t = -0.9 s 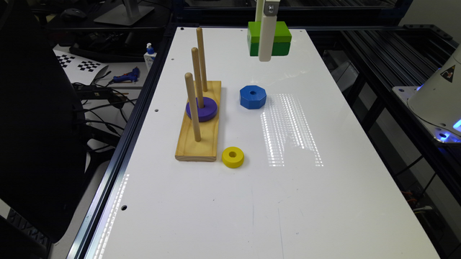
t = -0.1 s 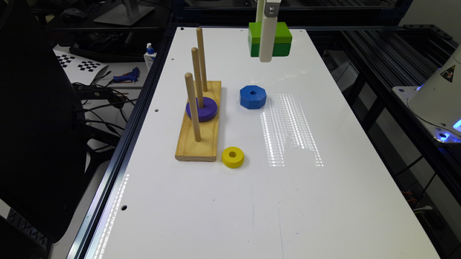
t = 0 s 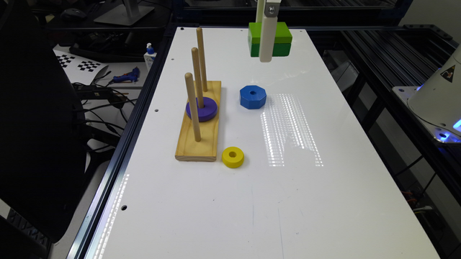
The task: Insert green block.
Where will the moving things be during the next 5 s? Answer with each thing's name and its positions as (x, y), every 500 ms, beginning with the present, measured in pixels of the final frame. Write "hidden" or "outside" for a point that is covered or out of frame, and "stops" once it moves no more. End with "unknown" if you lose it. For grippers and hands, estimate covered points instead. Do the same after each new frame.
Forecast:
green rectangular block: (270, 39) (267, 39) (250, 42) (231, 45) (212, 48) (199, 51) (194, 51) (190, 52) (190, 57) (189, 63) (189, 63)
gripper: (259, 40) (259, 40) (239, 43) (216, 46) (204, 47) (192, 49) (184, 47) (183, 52) (184, 57) (184, 63) (184, 64)

